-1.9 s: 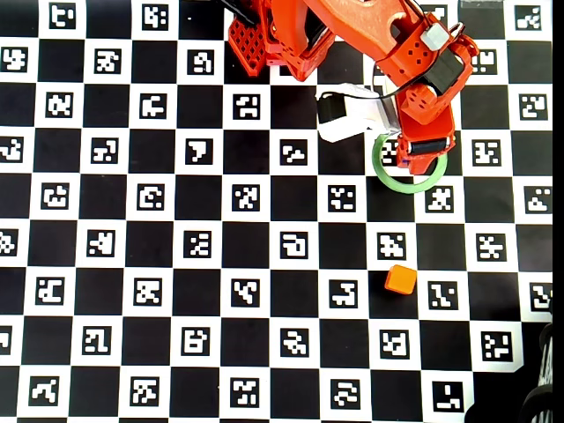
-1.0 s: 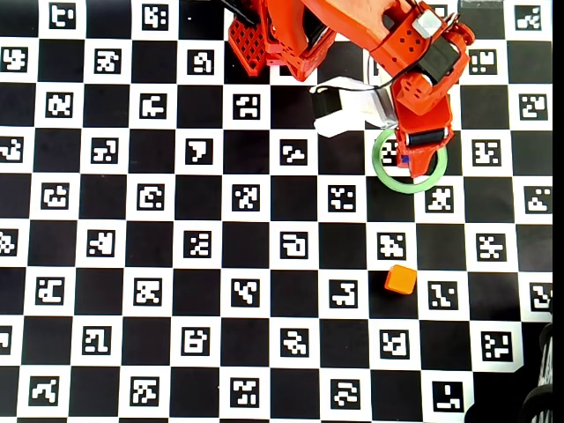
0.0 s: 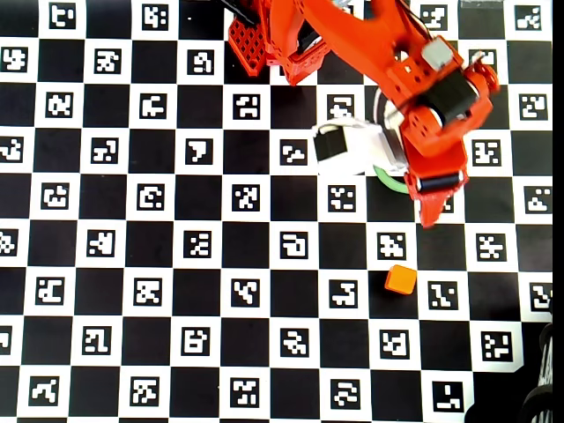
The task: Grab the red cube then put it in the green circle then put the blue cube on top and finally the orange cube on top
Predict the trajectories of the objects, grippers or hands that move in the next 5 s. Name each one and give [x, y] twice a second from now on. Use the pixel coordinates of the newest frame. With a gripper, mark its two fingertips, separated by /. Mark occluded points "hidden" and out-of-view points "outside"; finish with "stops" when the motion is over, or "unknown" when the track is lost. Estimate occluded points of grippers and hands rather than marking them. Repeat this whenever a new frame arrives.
red robot gripper: [427, 226]/[425, 179] [425, 272]/[422, 227] [420, 302]/[418, 258] [412, 308]/[412, 264] [404, 314]/[407, 271] [398, 317]/[404, 273] [393, 318]/[403, 273] [391, 319]/[403, 272] [393, 310]/[403, 271] [398, 293]/[404, 268] [401, 279]/[406, 253]

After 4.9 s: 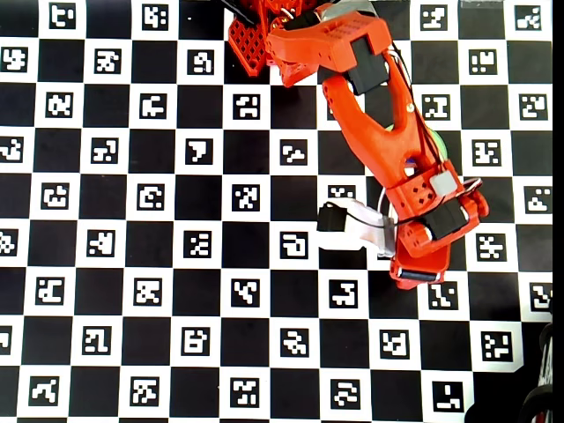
red robot gripper: [403, 286]/[407, 260] [396, 251]/[400, 224] [390, 216]/[392, 187] [397, 186]/[398, 157] [423, 163]/[423, 135] [433, 160]/[432, 131] [431, 161]/[431, 134] [430, 162]/[429, 135] [428, 164]/[426, 136] [424, 165]/[422, 137] [420, 166]/[419, 137]

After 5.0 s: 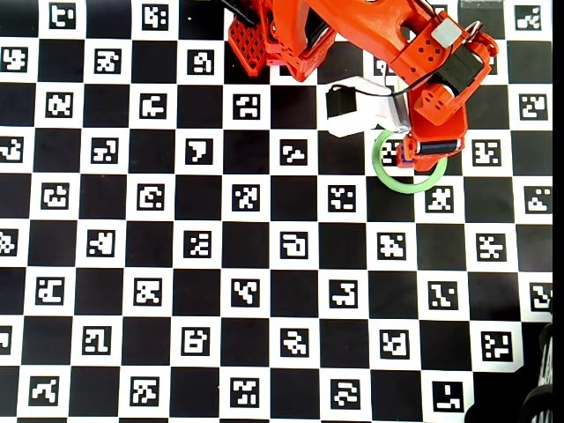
red robot gripper: [420, 166]/[419, 137] [421, 165]/[419, 137] [422, 165]/[420, 137] [423, 164]/[421, 135] [423, 165]/[422, 135] [420, 174]/[422, 135] [402, 182]/[404, 138] [373, 189]/[373, 144] [317, 189]/[312, 160] [268, 194]/[258, 184] [263, 195]/[254, 190]

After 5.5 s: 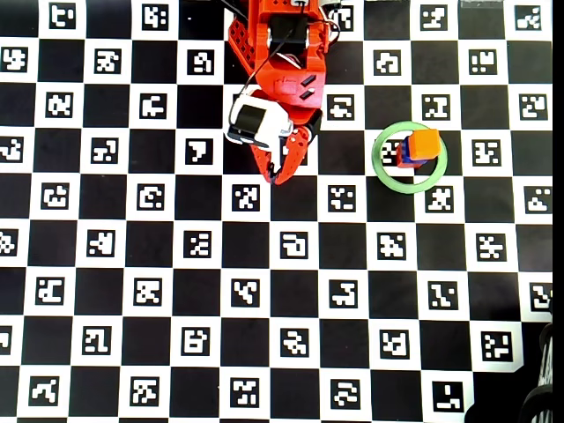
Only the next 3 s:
red robot gripper: [276, 183]/[270, 182] [283, 160]/[275, 158] stops

